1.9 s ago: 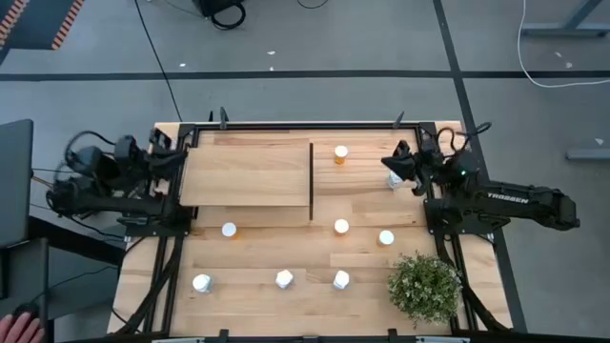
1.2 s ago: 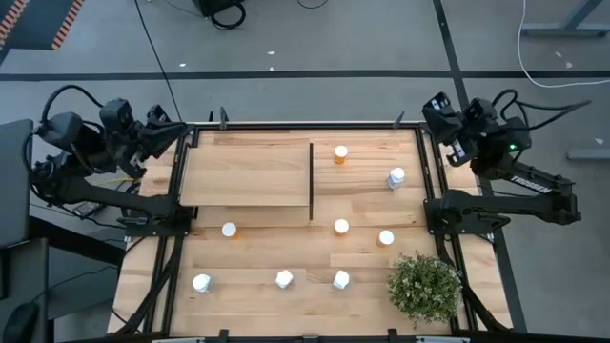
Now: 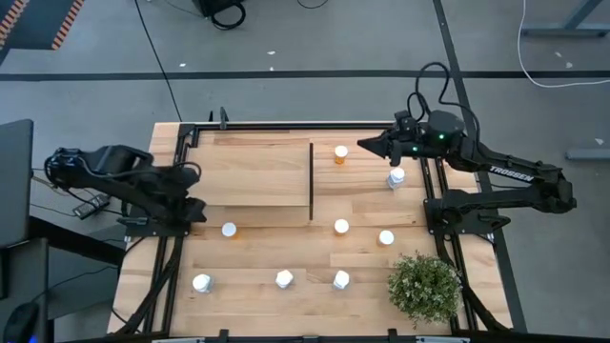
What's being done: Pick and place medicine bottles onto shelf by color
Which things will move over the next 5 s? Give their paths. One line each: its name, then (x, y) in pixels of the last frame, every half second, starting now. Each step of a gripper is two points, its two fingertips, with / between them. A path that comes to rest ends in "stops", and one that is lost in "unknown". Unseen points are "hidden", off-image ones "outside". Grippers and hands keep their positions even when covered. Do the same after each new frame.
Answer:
robot's left gripper: (198, 218)/(207, 222) (211, 226)/(221, 230) (213, 237)/(228, 240) (233, 235)/(247, 240) (228, 228)/(243, 235) (228, 228)/(249, 234) (221, 226)/(242, 231) (218, 226)/(239, 231) (223, 230)/(241, 234) (224, 223)/(242, 226) (226, 222)/(244, 225)
robot's right gripper: (356, 142)/(356, 142) (358, 160)/(358, 160) stops

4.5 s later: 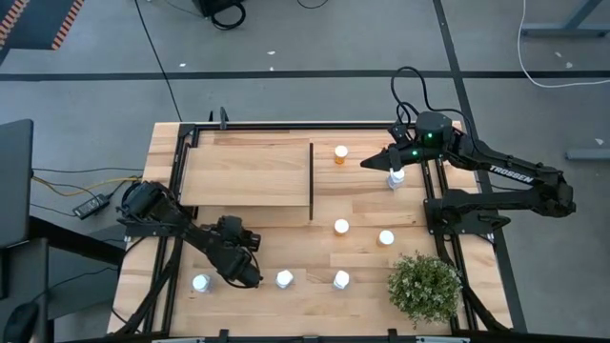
orange medicine bottle with white cap: hidden hidden hidden hidden hidden (259, 223) (271, 181) hidden hidden (203, 157) (201, 154)
robot's left gripper: (224, 223)/(242, 226) (226, 222)/(244, 225) (227, 223)/(244, 226) (229, 225)/(243, 228) (235, 226)/(250, 230) (255, 224)/(270, 230) (258, 159)/(273, 166) (229, 130)/(242, 138) (189, 141)/(204, 146) stops

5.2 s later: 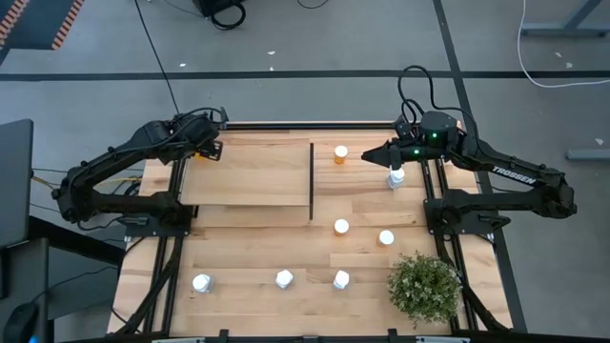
robot's left gripper: (191, 140)/(205, 144) (189, 142)/(204, 144) (192, 144)/(208, 146) (190, 144)/(211, 148) (206, 174)/(222, 183) (186, 245)/(204, 255) (193, 273)/(212, 282) (184, 292)/(204, 299) (185, 281)/(204, 287) (191, 282)/(210, 288) (191, 277)/(209, 284)
robot's right gripper: (361, 157)/(362, 155) (361, 157)/(362, 154) (361, 159)/(362, 156) (361, 159)/(362, 156) (361, 160)/(362, 156) (361, 162)/(362, 157) (363, 168)/(362, 162) stops

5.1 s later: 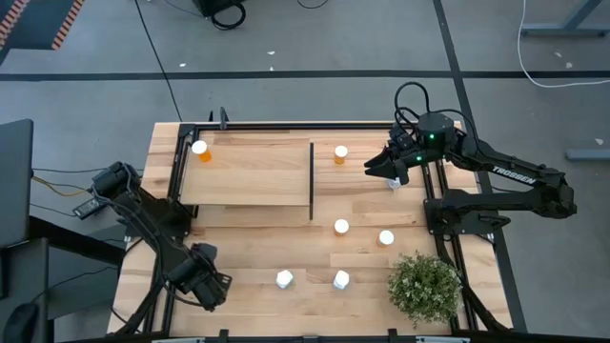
white medicine bottle: hidden hidden hidden hidden (214, 221) (221, 188) (219, 181) (218, 175) (212, 179) (210, 177) (229, 168)
robot's left gripper: (193, 279)/(212, 285) (192, 281)/(209, 288) (198, 282)/(210, 286) (196, 267)/(208, 274) (204, 217)/(217, 219) (210, 184)/(222, 186) (210, 153)/(220, 156) (206, 171)/(217, 176) (195, 172)/(206, 176) (197, 173)/(207, 177) (215, 160)/(224, 165)

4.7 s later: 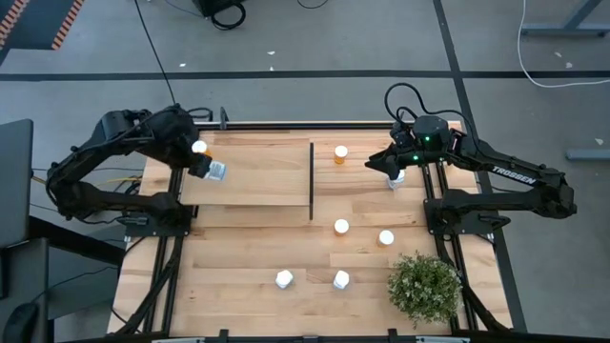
white medicine bottle: (213, 170) (239, 167) (221, 183) (210, 184) (203, 186) (201, 187) (201, 187) hidden hidden hidden hidden
robot's left gripper: (200, 166)/(209, 170) (225, 160)/(234, 166) (210, 176)/(218, 185) (197, 178)/(204, 187) (196, 177)/(207, 188) (196, 162)/(209, 172) (205, 196)/(210, 201) (208, 202)/(208, 202) (208, 194)/(209, 194) (208, 189)/(209, 190) (208, 187)/(209, 187)

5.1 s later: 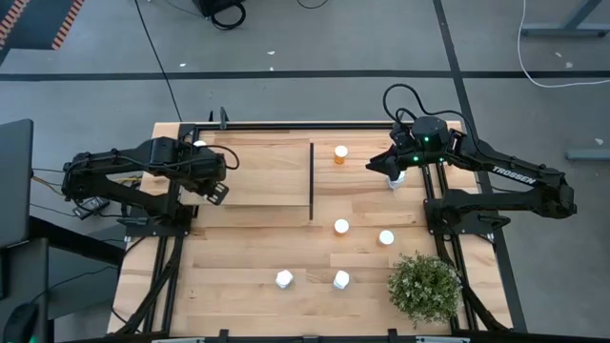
robot's left gripper: (208, 187)/(209, 187) (208, 183)/(208, 183) (211, 185)/(211, 185) (255, 159)/(256, 161) (245, 158)/(245, 164) (221, 152)/(218, 164) (222, 166)/(219, 179) (222, 166)/(219, 178) (216, 175)/(218, 185) (225, 185)/(226, 195) (212, 182)/(212, 191)
robot's right gripper: (365, 166)/(369, 161) (365, 167)/(369, 162) (365, 167)/(369, 161) (351, 187)/(351, 180) (304, 210)/(307, 196) (287, 271)/(286, 251) (283, 286)/(279, 264) stops

